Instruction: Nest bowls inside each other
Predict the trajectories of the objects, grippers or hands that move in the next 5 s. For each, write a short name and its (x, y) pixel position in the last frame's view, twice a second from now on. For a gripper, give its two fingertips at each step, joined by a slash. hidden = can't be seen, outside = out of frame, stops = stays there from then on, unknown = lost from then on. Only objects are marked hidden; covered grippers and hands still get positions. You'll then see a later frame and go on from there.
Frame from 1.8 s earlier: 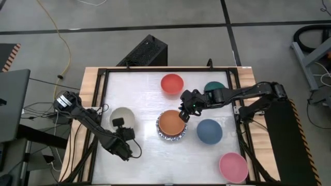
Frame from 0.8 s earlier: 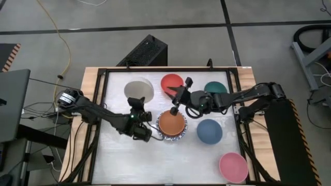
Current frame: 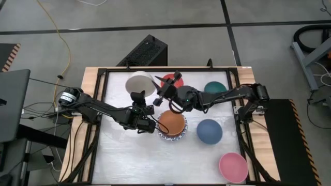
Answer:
beige bowl: (141, 85) (144, 85) (147, 87) (150, 90) (151, 92) (157, 93) (171, 103) (173, 116) (173, 120) stops
robot's left gripper: (146, 91)/(146, 91) (148, 91)/(148, 91) (149, 92)/(149, 92) (152, 95)/(151, 96) (152, 93)/(149, 97) (154, 102)/(152, 109) (145, 111)/(145, 121) (140, 123)/(137, 135) stops
robot's right gripper: (152, 81)/(156, 76) (152, 80)/(155, 75) (155, 79)/(157, 76) (157, 80)/(157, 80) (157, 81)/(157, 81) (163, 81)/(163, 81) (174, 93)/(175, 93) (174, 108)/(174, 108) (175, 110)/(175, 109) stops

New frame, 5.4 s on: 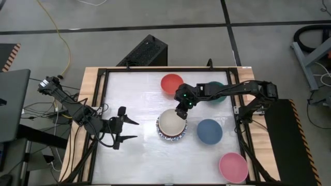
red bowl: (172, 84) (172, 84) (172, 84) (172, 84) (172, 84) (173, 84) (175, 81) (178, 82) (175, 115) (173, 118) (172, 121)
robot's right gripper: (175, 111)/(176, 108) (174, 106)/(175, 104) (174, 112)/(174, 110) (174, 103)/(174, 101) (178, 97)/(178, 93) (175, 94)/(175, 87) (180, 92)/(180, 90) (177, 94)/(177, 94) (180, 127)/(180, 126) (179, 131)/(179, 131) (179, 132)/(177, 128)

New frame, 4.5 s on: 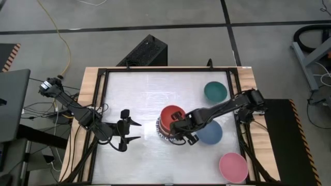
green bowl: (216, 92) (216, 92) (216, 92) (216, 92) (216, 92) (216, 92) (216, 92) (215, 91) (206, 86) (185, 96) (175, 116)
robot's left gripper: (142, 126)/(141, 136) (142, 126)/(141, 136) (142, 126)/(141, 136) (141, 126)/(141, 136) (141, 126)/(141, 136) (141, 127)/(140, 138) (141, 128)/(140, 138) (140, 127)/(140, 137) (140, 124)/(140, 135) (128, 108)/(128, 119) (125, 107)/(125, 116)
robot's right gripper: (179, 131)/(179, 131) (179, 132)/(177, 128) (179, 131)/(178, 125) (182, 130)/(182, 127) (190, 116)/(190, 114) (210, 98)/(213, 94) (205, 97)/(210, 92) (207, 98)/(209, 94) (201, 94)/(201, 94) (183, 111)/(183, 111) (180, 130)/(180, 130)

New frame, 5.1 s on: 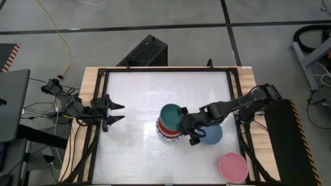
blue bowl: (209, 132) (209, 132) (209, 132) (209, 132) (209, 132) (209, 132) (203, 126) (201, 115) (190, 108) (179, 112) (175, 119)
robot's right gripper: (178, 131)/(178, 131) (176, 133)/(176, 132) (175, 135)/(173, 130) (198, 138)/(198, 133) (199, 146)/(201, 140) (199, 141)/(201, 136) (199, 138)/(199, 138) (202, 130)/(202, 130) (191, 121)/(191, 121) (180, 128)/(180, 128) (178, 135)/(178, 135)

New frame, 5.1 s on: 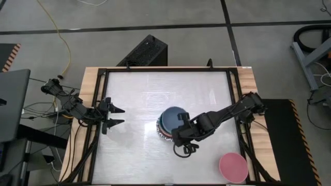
robot's right gripper: (179, 135)/(179, 134) (182, 139)/(181, 134) (203, 158)/(205, 154) (219, 175)/(221, 171) (221, 169)/(224, 166) (224, 152)/(227, 149) (225, 166)/(228, 164) (221, 169)/(224, 167) (223, 169)/(226, 167) (219, 167)/(223, 166) (218, 167)/(222, 165)

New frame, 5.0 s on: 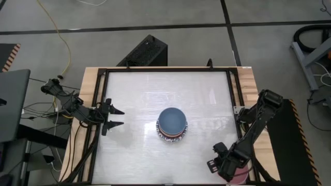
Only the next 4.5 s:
pink bowl: (234, 169) (234, 166) (231, 153) (215, 138) (197, 107) (180, 110) (176, 114) (174, 119) (174, 121) (173, 122)
robot's right gripper: (218, 167)/(222, 165) (218, 166)/(222, 165) (221, 162)/(221, 162) (207, 147)/(207, 147) (190, 120)/(190, 120) (176, 125)/(176, 125) (175, 131)/(175, 130) (176, 135)/(176, 135) (176, 136)/(176, 133) (171, 127)/(171, 124)

